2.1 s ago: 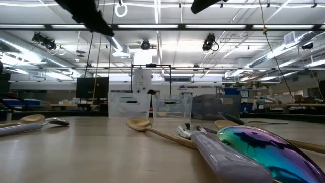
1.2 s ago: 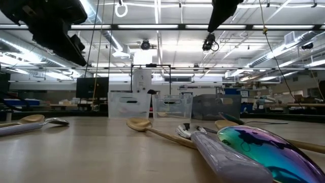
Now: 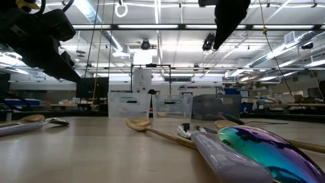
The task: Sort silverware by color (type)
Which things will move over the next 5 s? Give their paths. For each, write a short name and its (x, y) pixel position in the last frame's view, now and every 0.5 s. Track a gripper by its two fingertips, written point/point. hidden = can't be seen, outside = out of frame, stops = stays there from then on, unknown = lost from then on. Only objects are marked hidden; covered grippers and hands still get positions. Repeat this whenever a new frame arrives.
iridescent metal spoon: (248, 120) (248, 120) (248, 120) (248, 120) (248, 120) (248, 120) (248, 120) (248, 120) (248, 120) (247, 119) (239, 112)
robot's right gripper: (216, 50)/(216, 51) (221, 70)/(221, 69) (227, 82)/(227, 81) (231, 90)/(230, 89) (230, 91)/(229, 91) (240, 104)/(237, 104) (245, 113)/(242, 113) (256, 124)/(252, 123) (257, 125)/(253, 124) (257, 125)/(257, 125) (239, 115)/(239, 115)

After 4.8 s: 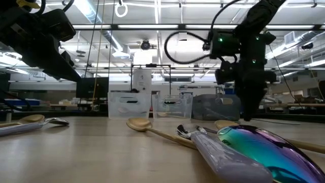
iridescent metal spoon: (246, 118) (227, 104) (208, 90) (178, 70) (160, 43) (152, 26) (151, 23) (150, 19) stops
robot's left gripper: (80, 80)/(76, 76) (80, 79)/(77, 75) (83, 76)/(79, 72) (103, 57)/(103, 53) (117, 39)/(118, 34) (122, 35)/(123, 26) (133, 19)/(135, 10) (148, 31)/(152, 24) (153, 32)/(157, 26) (155, 27)/(156, 25) (155, 29)/(155, 28)
robot's right gripper: (247, 120)/(247, 120) (228, 106)/(228, 106) (209, 89)/(209, 89) (175, 68)/(175, 68) (155, 38)/(155, 38) (150, 22)/(150, 23) (150, 20)/(150, 21) (148, 12)/(148, 13) (148, 10)/(148, 10) (148, 12)/(148, 13) (149, 15)/(150, 15)

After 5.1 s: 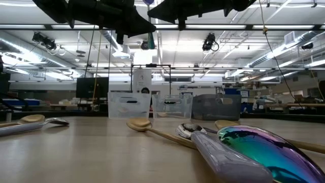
iridescent metal spoon: (149, 18) (149, 20) (146, 18) (148, 20) (149, 16) (144, 26) (147, 32) (143, 40) (141, 46) (138, 51) (135, 56)
robot's left gripper: (155, 29)/(155, 29) (154, 31)/(155, 31) (151, 27)/(152, 27) (153, 30)/(153, 30) (153, 28)/(153, 28) (145, 40)/(145, 40) (149, 47)/(149, 47) (149, 52)/(149, 51) (144, 59)/(144, 59) (143, 61)/(143, 60) (142, 69)/(142, 68)
robot's right gripper: (149, 15)/(150, 15) (149, 15)/(152, 21) (163, 1)/(166, 10) (169, 8)/(172, 16) (178, 17)/(182, 25) (184, 28)/(188, 36) (186, 36)/(190, 44) (188, 35)/(191, 43) stops

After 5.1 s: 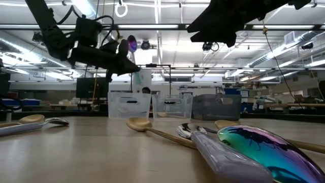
iridescent metal spoon: (135, 57) (132, 65) (130, 72) (129, 80) (132, 88) (134, 95) (133, 99) (132, 108) (132, 112) stops
robot's left gripper: (139, 69)/(140, 69) (137, 73)/(137, 72) (134, 73)/(135, 72) (136, 90)/(136, 89) (138, 96)/(139, 95) (138, 98)/(140, 97) (137, 102)/(139, 99) (136, 103)/(139, 99) (134, 104)/(138, 100) (133, 100)/(137, 96) (130, 93)/(134, 90)
robot's right gripper: (188, 32)/(191, 41) (187, 31)/(191, 40) (182, 37)/(186, 44) stops

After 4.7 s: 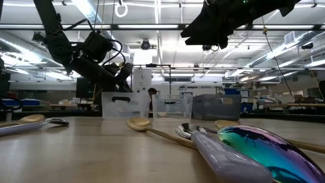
robot's left gripper: (131, 100)/(135, 96) (131, 85)/(134, 83) (130, 67)/(134, 67) (132, 59)/(134, 60) (123, 64)/(122, 64) (71, 95)/(67, 93) (15, 105)/(8, 101) outside (1, 94)/outside outside (13, 104)/outside

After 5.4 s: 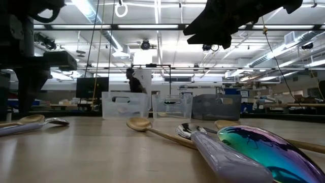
wooden spoon: (20, 122) (19, 122) (16, 122) (24, 108) (39, 83) (99, 55) (128, 46) (146, 42) (156, 47) (167, 51) (173, 54)
robot's left gripper: (22, 117)/outside (19, 132)/outside (3, 134)/outside (1, 127)/outside (51, 88)/(50, 88) (105, 56)/(104, 57) (130, 48)/(129, 49) (146, 42)/(145, 43) (153, 36)/(152, 37) (166, 48)/(165, 49) (171, 58)/(171, 58)
robot's right gripper: (184, 35)/(188, 43) (185, 34)/(188, 42) (185, 34)/(188, 42) (185, 34)/(188, 42) (184, 33)/(188, 42) (185, 33)/(188, 42) (184, 32)/(188, 41) (185, 31)/(188, 40) (183, 27)/(187, 36) (184, 26)/(187, 36) (185, 30)/(188, 39)

